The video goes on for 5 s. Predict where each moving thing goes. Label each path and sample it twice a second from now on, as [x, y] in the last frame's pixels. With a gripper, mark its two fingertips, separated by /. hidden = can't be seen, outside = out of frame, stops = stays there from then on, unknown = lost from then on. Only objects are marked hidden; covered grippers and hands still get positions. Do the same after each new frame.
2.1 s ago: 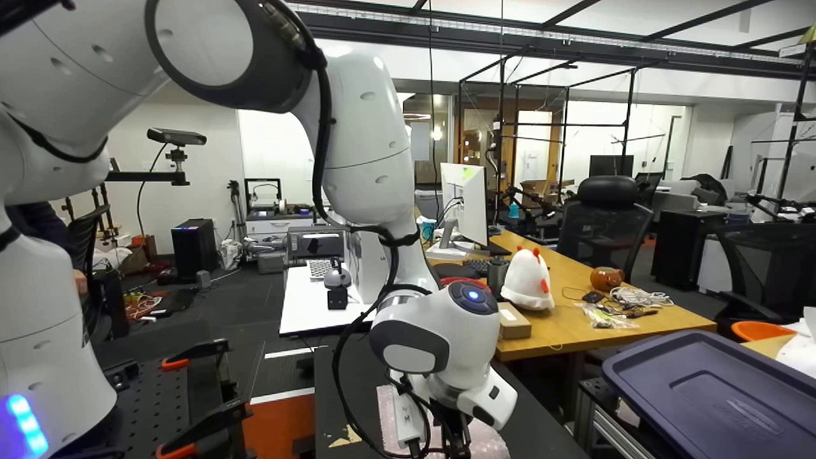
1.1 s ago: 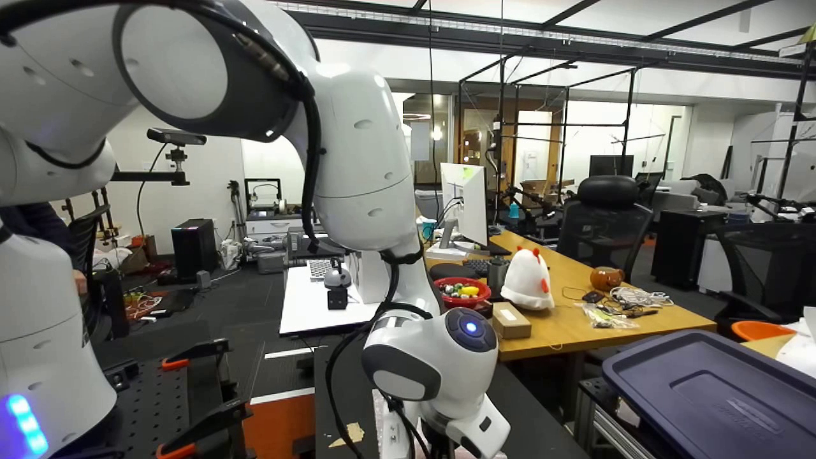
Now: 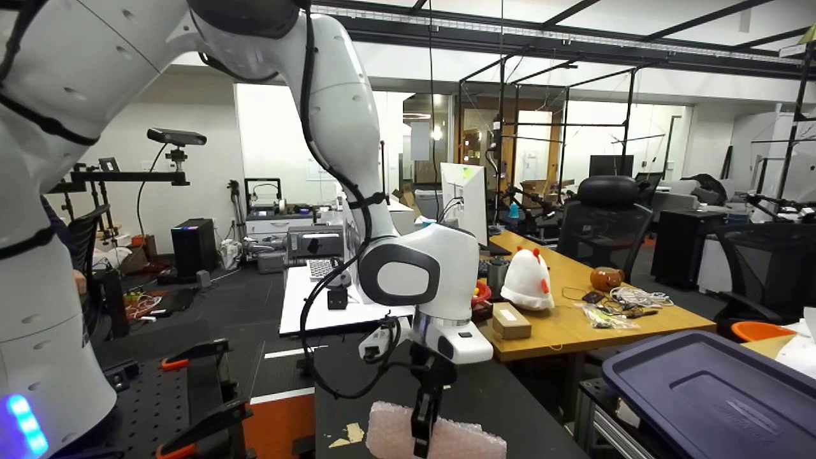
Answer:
pink bubble wrap sheet: [435, 437] [431, 416] [427, 406] [422, 400] [420, 396] [431, 405] [442, 428] [435, 447] [438, 436] [438, 426] [435, 418]
gripper: [423, 455]/[424, 452] [419, 421]/[420, 419] [423, 410]/[423, 409] [418, 409]/[418, 409] [420, 404]/[419, 404] [433, 411]/[432, 410] [445, 457]/[445, 455] outside [431, 437]/[432, 436] [429, 408]/[430, 408] [430, 388]/[430, 389]

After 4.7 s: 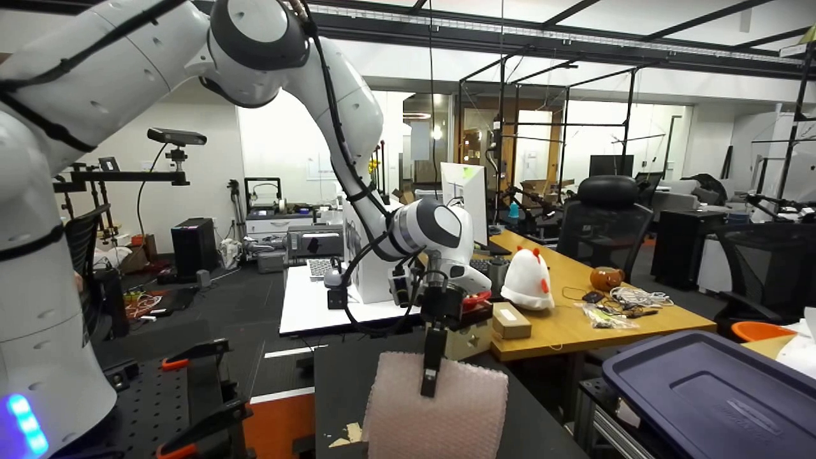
pink bubble wrap sheet: [436, 421] [435, 416] [436, 416] [443, 409] [447, 381] [437, 349] [433, 376] [430, 404] [436, 423] [446, 426] [444, 427]
gripper: [429, 396]/[429, 396] [431, 385]/[430, 386] [431, 384]/[431, 384] [439, 374]/[438, 374] [442, 346]/[441, 345] [425, 315]/[425, 313] [411, 327]/[410, 324] [406, 409]/[407, 405] [431, 440]/[431, 433] [446, 450]/[447, 424] [429, 382]/[427, 359]

